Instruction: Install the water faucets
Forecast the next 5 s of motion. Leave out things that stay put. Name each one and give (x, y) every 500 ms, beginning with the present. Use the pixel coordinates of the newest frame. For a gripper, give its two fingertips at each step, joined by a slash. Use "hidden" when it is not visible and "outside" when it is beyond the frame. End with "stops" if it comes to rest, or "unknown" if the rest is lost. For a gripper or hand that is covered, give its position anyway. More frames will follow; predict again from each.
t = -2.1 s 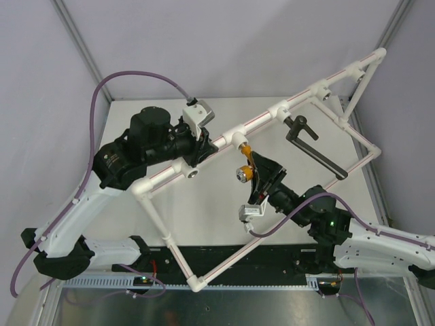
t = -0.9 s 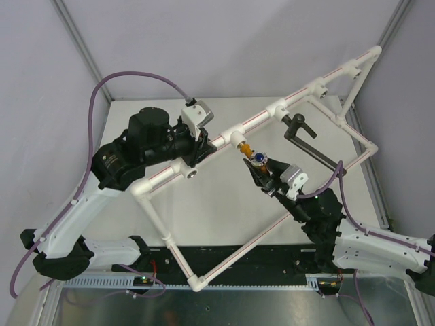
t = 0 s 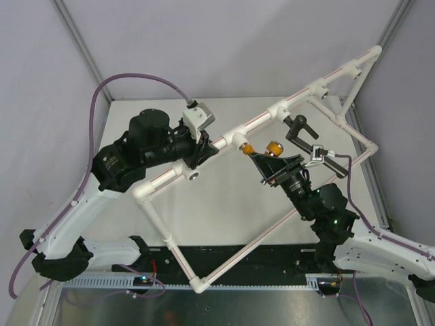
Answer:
orange faucet with chrome knob: (266, 157) (269, 162) (269, 168) (270, 174) (275, 175) (278, 176) (283, 178) (277, 184) (255, 184) (255, 182) (255, 180)
white pipe frame: (258, 162) (260, 164) (263, 165) (265, 167) stops
dark gray long-spout faucet: (310, 143) (314, 147) (317, 148) (320, 151) stops
robot's left gripper: (218, 148)/(221, 152) (220, 152)/(224, 157) (224, 154)/(228, 159) (227, 157)/(230, 162) (228, 159)/(231, 164) (229, 159)/(232, 164) (228, 158)/(238, 186) (211, 151)/(218, 187) (227, 163)/(225, 200) (233, 172)/(231, 196) (234, 183)/(234, 184)
robot's right gripper: (248, 154)/(249, 156) (253, 158)/(252, 162) (250, 164)/(248, 169) (251, 165)/(248, 173) (257, 167)/(256, 171) (258, 168)/(258, 171) (261, 174)/(264, 172) (256, 195)/(258, 186) (234, 197)/(234, 186) (236, 194)/(235, 182) (235, 193)/(235, 181)

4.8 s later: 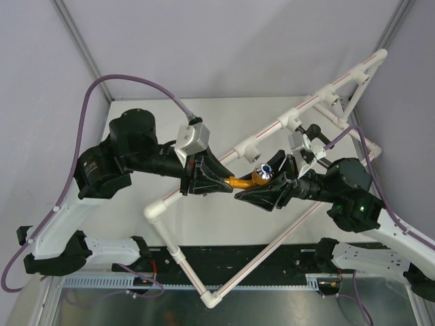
orange faucet with chrome knob: (254, 181) (257, 177) (257, 174) (258, 172) (258, 173) (256, 172) (256, 172) (258, 173) (260, 174) (262, 175) (266, 175)
robot's left gripper: (234, 181)/(234, 188) (236, 178)/(236, 182) (238, 177)/(238, 181) (236, 173)/(236, 177) (237, 174)/(237, 179) (233, 174)/(233, 178) (233, 173)/(233, 177) (236, 174)/(236, 178) (238, 175)/(237, 179) (241, 174)/(240, 179) (246, 173)/(245, 177)
robot's right gripper: (234, 194)/(234, 182) (237, 188)/(237, 176) (241, 182)/(242, 164) (245, 185)/(246, 165) (240, 182)/(240, 163) (238, 183)/(238, 164) (238, 184)/(238, 166) (237, 185)/(237, 166) (235, 188)/(234, 172) (233, 190)/(232, 177) (234, 191)/(233, 180)

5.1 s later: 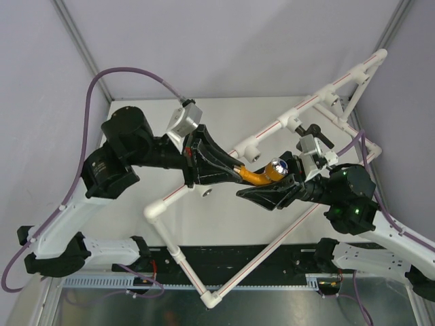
orange faucet with chrome knob: (266, 175) (271, 173) (272, 172) (272, 171) (267, 170) (276, 171) (287, 172) (286, 173) (282, 177) (274, 182) (270, 180)
robot's left gripper: (247, 173)/(246, 177) (252, 171)/(252, 175) (252, 169)/(252, 173) (254, 169)/(254, 172) (260, 164)/(258, 193) (245, 155)/(245, 185) (222, 151)/(232, 171) (224, 155)/(236, 172) (229, 156)/(240, 171) (231, 156)/(243, 171) (233, 158)/(243, 170)
robot's right gripper: (234, 191)/(233, 180) (236, 190)/(237, 177) (237, 184)/(238, 171) (237, 183)/(239, 172) (237, 183)/(238, 171) (259, 191)/(261, 179) (275, 177)/(283, 169) (281, 161)/(290, 152) (279, 164)/(285, 157) (272, 169)/(277, 163) (273, 167)/(277, 160)

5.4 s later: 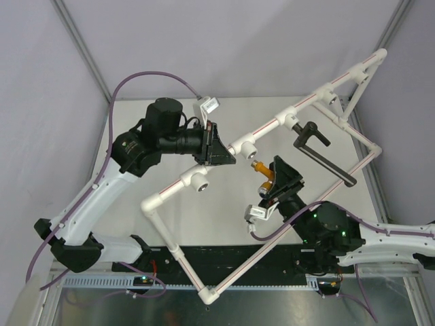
orange faucet with chrome knob: (267, 179) (267, 176) (267, 174) (263, 172) (260, 170) (259, 169) (258, 167) (260, 166) (262, 165) stops
dark gray long-spout faucet: (318, 150) (318, 150) (319, 150) (317, 148) (315, 146) (314, 144) stops
robot's right gripper: (269, 164)/(273, 158) (269, 162)/(273, 156) (270, 158)/(274, 152) (266, 157)/(270, 150) (264, 156)/(268, 150) (263, 156)/(267, 149) (261, 157)/(266, 150) (259, 158)/(265, 150) (256, 160)/(263, 151) stops

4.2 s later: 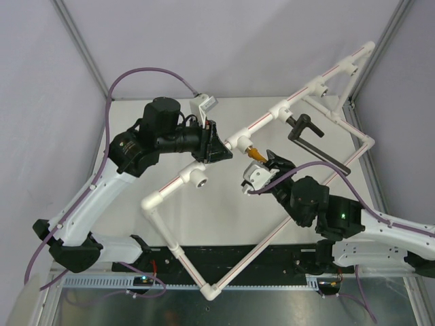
orange faucet with chrome knob: (263, 164) (264, 164) (265, 163) (266, 162) (266, 160) (266, 158) stops
robot's right gripper: (256, 161)/(263, 152) (255, 162)/(262, 152) (254, 163)/(262, 154) (253, 165)/(260, 156) (251, 167)/(259, 159) (247, 168)/(255, 162) (246, 169)/(253, 162) (244, 167)/(250, 163) (244, 165)/(249, 163) (245, 163)/(248, 162) (247, 160)/(248, 162)

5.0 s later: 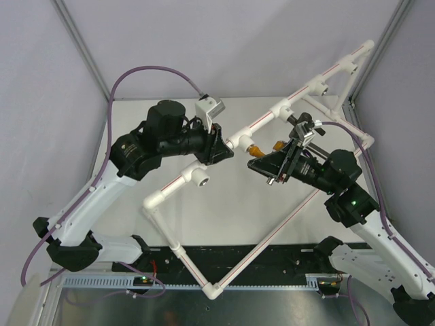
orange faucet with chrome knob: (270, 158) (270, 159) (269, 160) (269, 161) (271, 163) (272, 164) (272, 166) (272, 167) (272, 170) (272, 171) (277, 173)
dark gray long-spout faucet: (313, 140) (314, 141) (314, 141) (314, 142) (315, 143) (315, 145) (317, 145) (319, 145) (321, 146) (323, 145) (325, 145)
robot's left gripper: (230, 151)/(235, 156) (231, 152)/(236, 157) (231, 152)/(236, 157) (231, 152)/(236, 156) (231, 152)/(236, 157) (234, 154)/(238, 159) (234, 154)/(238, 159) (234, 154)/(239, 159) (236, 156)/(240, 161) (236, 156)/(240, 161) (238, 160)/(248, 183)
robot's right gripper: (248, 159)/(248, 162) (249, 158)/(249, 163) (250, 156)/(247, 162) (253, 153)/(248, 160) (255, 153)/(249, 161) (258, 156)/(252, 163) (262, 153)/(251, 163) (265, 152)/(254, 163) (265, 156)/(256, 166) (262, 159)/(257, 166) (262, 164)/(260, 167)

